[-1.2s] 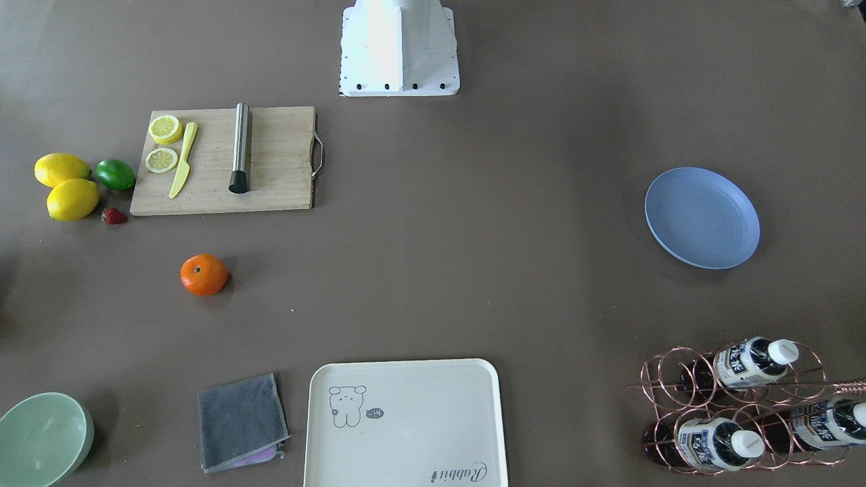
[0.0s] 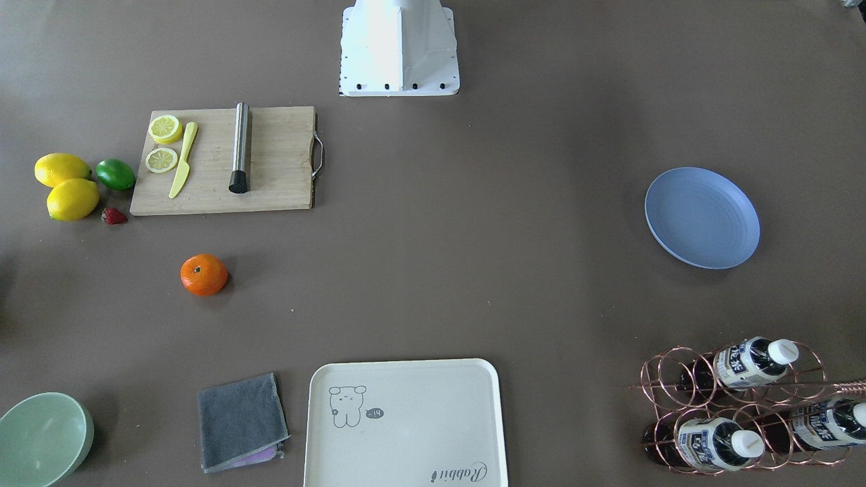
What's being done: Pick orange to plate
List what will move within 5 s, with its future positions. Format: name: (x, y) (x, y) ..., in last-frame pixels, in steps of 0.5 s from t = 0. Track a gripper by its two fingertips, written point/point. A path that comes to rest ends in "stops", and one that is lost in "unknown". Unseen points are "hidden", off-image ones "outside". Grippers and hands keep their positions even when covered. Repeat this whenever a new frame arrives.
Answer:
robot's left gripper: outside outside outside outside outside outside outside outside outside outside (853, 210)/(810, 199)

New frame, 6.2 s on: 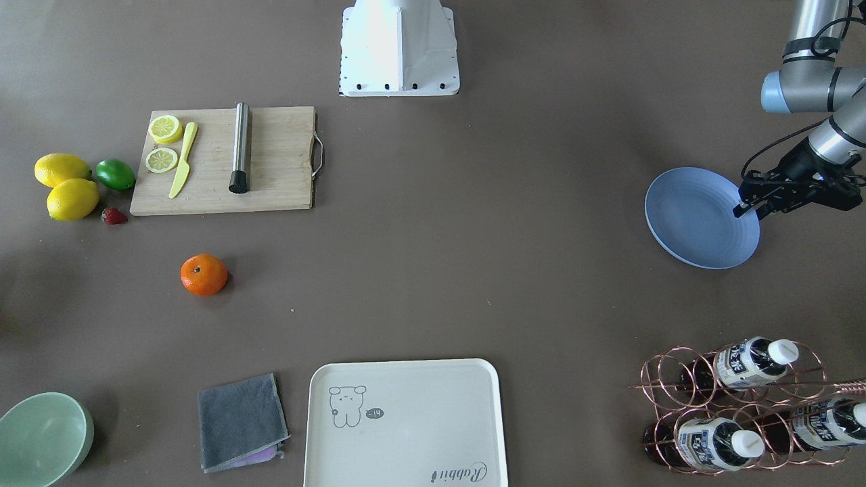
blue plate: (702, 218) (696, 205) (686, 194) (613, 197) (510, 209) (451, 215) (431, 216) (411, 216) stops
orange: (204, 275) (204, 275) (204, 275) (204, 275) (204, 275) (204, 275) (204, 275) (204, 275) (206, 275) (222, 271) (262, 257)
robot's left gripper: (757, 219)/(732, 212) (739, 210)/(736, 209) (740, 202)/(738, 202) (673, 205)/(671, 204) (555, 216)/(553, 215) (497, 217)/(495, 217) (463, 209)/(461, 209) (462, 212)/(460, 212) (474, 212)/(447, 209) (484, 208)/(442, 203) (543, 232)/(497, 221)
robot's right gripper: outside outside outside (48, 268)/outside (150, 267)/(92, 274) (213, 284)/(158, 289) (222, 284)/(169, 288) (224, 280)/(172, 284) (233, 275)/(182, 278) (233, 278)/(192, 280) (273, 265)/(231, 267)

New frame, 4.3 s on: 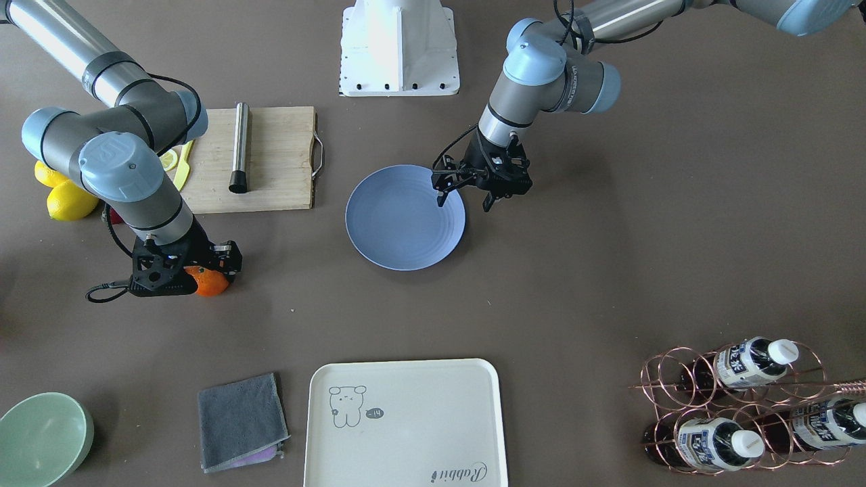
orange: (207, 276) (247, 262) (300, 239) (365, 207) (384, 209) (402, 211) stops
robot's left gripper: (483, 209)/(441, 204) (504, 218)/(460, 209) (605, 245)/(557, 235) (681, 253)/(630, 249) (750, 240)/(700, 239) (810, 232)/(757, 230) (819, 227)/(766, 226) (830, 220)/(777, 216) outside outside outside
robot's right gripper: (233, 277)/(187, 280) (247, 273)/(204, 275) (325, 242)/(283, 244) (394, 205)/(355, 208) (414, 206)/(377, 210) (422, 213)/(386, 216) (430, 214)/(385, 218) (423, 193)/(373, 195) (315, 183)/(254, 181) (99, 215)/(27, 214) outside

